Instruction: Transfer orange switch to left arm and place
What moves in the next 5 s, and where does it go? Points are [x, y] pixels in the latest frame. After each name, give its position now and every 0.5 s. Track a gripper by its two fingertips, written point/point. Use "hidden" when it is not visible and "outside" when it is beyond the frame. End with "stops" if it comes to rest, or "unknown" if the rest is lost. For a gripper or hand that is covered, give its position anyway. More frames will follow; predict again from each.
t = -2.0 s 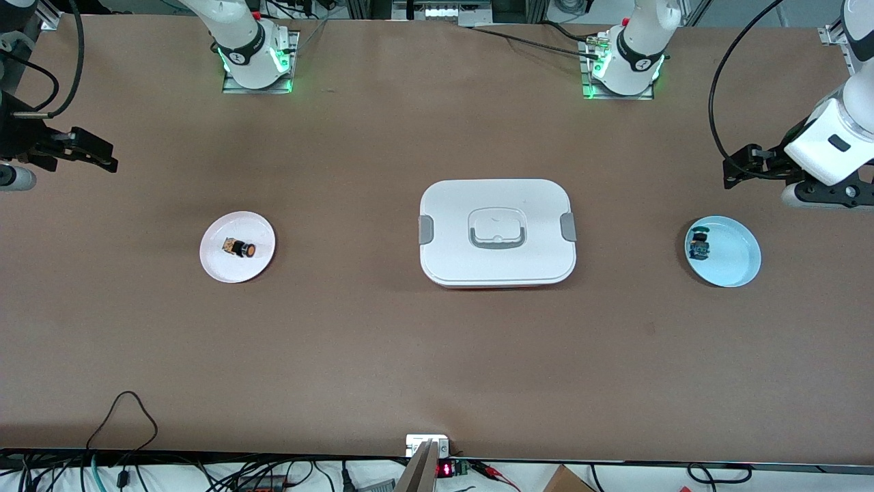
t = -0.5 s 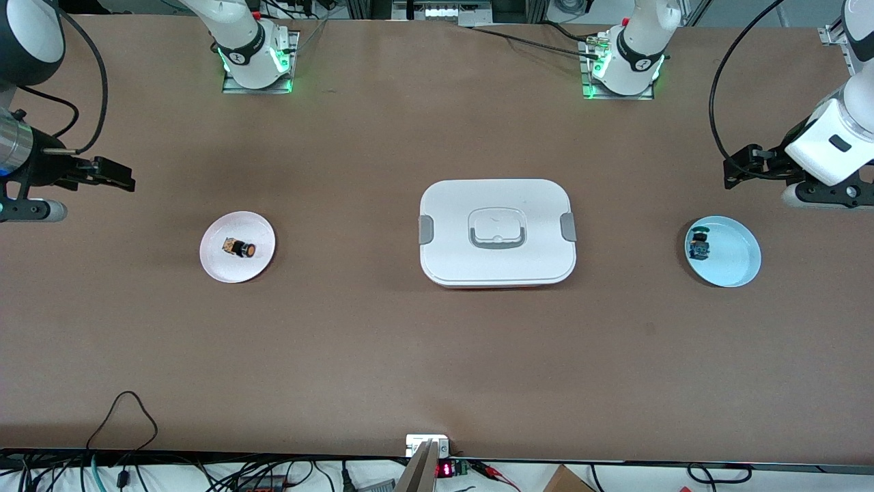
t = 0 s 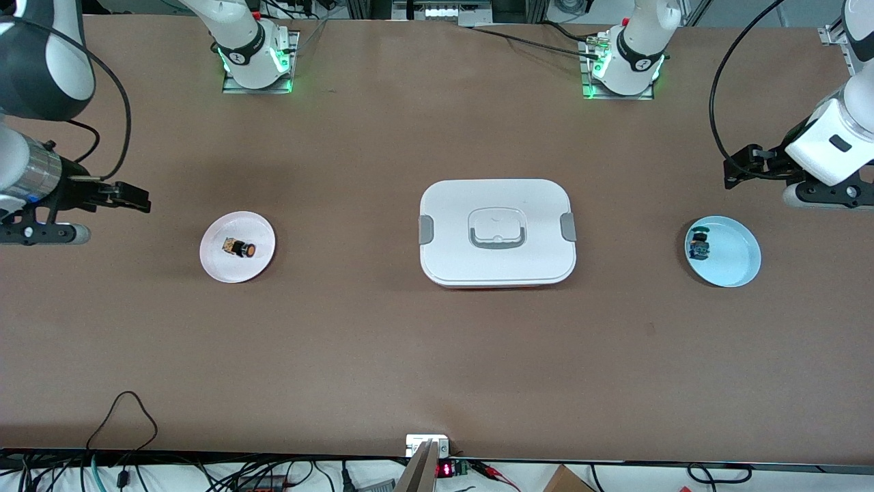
robot's right gripper: [97, 207]/[147, 207] [130, 219]/[175, 219] [156, 224]/[197, 225] [183, 229]/[221, 228] [204, 236]/[240, 235] [218, 238]/[251, 241] [219, 242]/[252, 245] [219, 247]/[252, 250] [219, 247]/[251, 251] [220, 245]/[251, 251] [228, 248]/[252, 251]

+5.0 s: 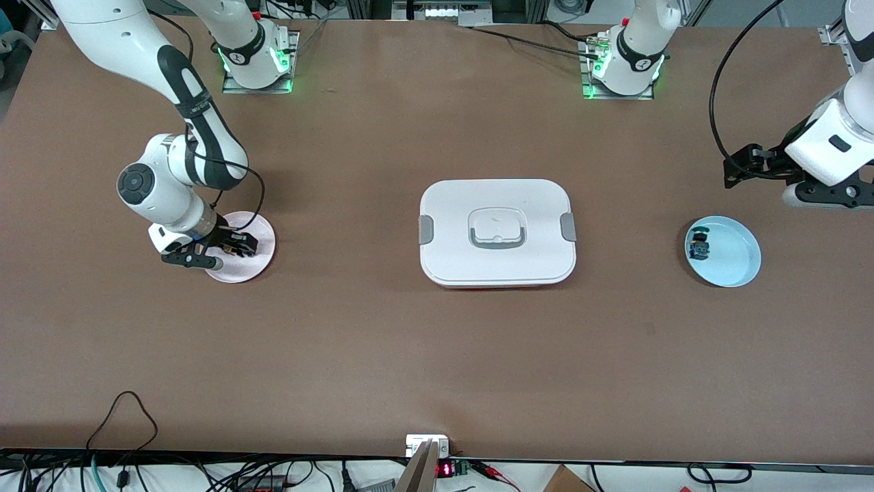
orange and black switch: [240, 247] [241, 241] [238, 231] [247, 215] [285, 199] [324, 182] [380, 166] [411, 159] [439, 158] [449, 155] [447, 152]
robot's left gripper: [728, 183]/[785, 186] [728, 183]/[784, 185] [722, 181]/[776, 184] [699, 168]/[745, 174] [660, 146]/[693, 157] [625, 148]/[647, 160] [568, 163]/[581, 171] [533, 155]/[532, 162] [466, 155]/[466, 168] [454, 166]/[453, 178] [445, 168]/[444, 173]
robot's right gripper: [228, 248]/[252, 251] [226, 243]/[251, 245] [223, 241]/[250, 237] [214, 231]/[242, 222] [269, 218]/[295, 195] [324, 202]/[332, 165] [388, 187]/[384, 149] [422, 178]/[416, 139] [448, 181]/[445, 141] [459, 178]/[457, 138] [459, 178]/[457, 138]

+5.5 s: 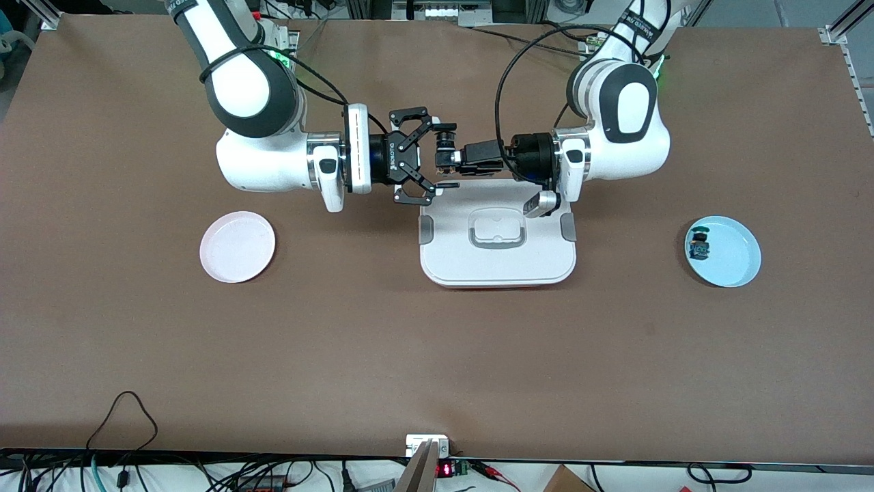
orange and black switch: [445, 149] [448, 155] [475, 170] [555, 183] [621, 184] hidden hidden [731, 241] [733, 246] stops
robot's left gripper: [439, 162]/[439, 168] [442, 166]/[442, 172] [465, 176]/[470, 184] [547, 183]/[556, 195] [631, 193]/[642, 208] [714, 205]/[720, 223] [737, 221]/[741, 237] [725, 232]/[728, 247] [726, 244]/[729, 259] stops
robot's right gripper: [459, 182]/[456, 128] [448, 189]/[446, 135] [408, 199]/[405, 145] [358, 206]/[355, 155] [330, 199]/[336, 155] [283, 198]/[307, 170] [204, 191]/[246, 181] [97, 197]/[147, 198] [80, 197]/[130, 200] [88, 194]/[138, 193] [72, 194]/[124, 194]

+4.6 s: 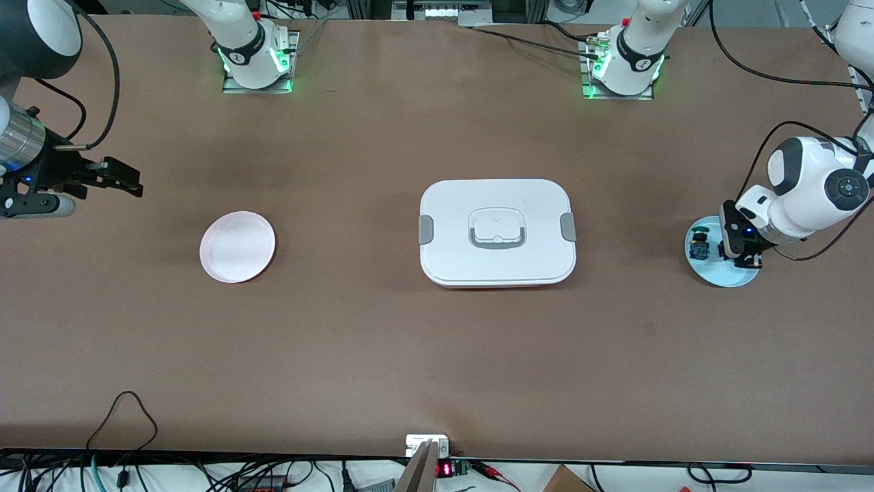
robot's left gripper: [725, 244]/[727, 259] [728, 241]/[732, 261] [741, 230]/[746, 266] [746, 189]/[759, 229] [691, 157]/[723, 191] [650, 158]/[694, 180] [638, 161]/[683, 178] [638, 161]/[683, 178] [635, 161]/[680, 178] stops
robot's right gripper: [87, 194]/[138, 192] [70, 194]/[122, 194] [73, 191]/[125, 192] [78, 183]/[129, 183] [72, 183]/[125, 183] [66, 182]/[120, 183] stops

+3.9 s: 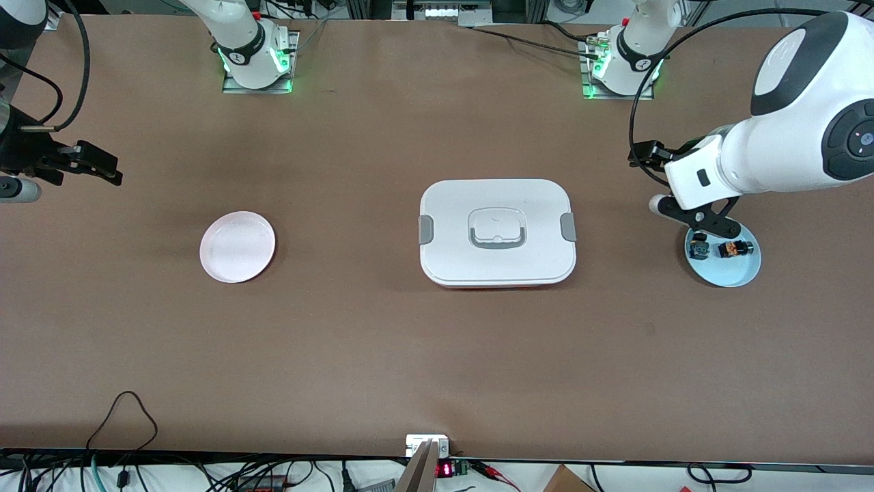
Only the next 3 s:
robot's left gripper: [635, 161]/[680, 178] [634, 167]/[679, 183] [634, 167]/[679, 183] [637, 184]/[683, 196] stops

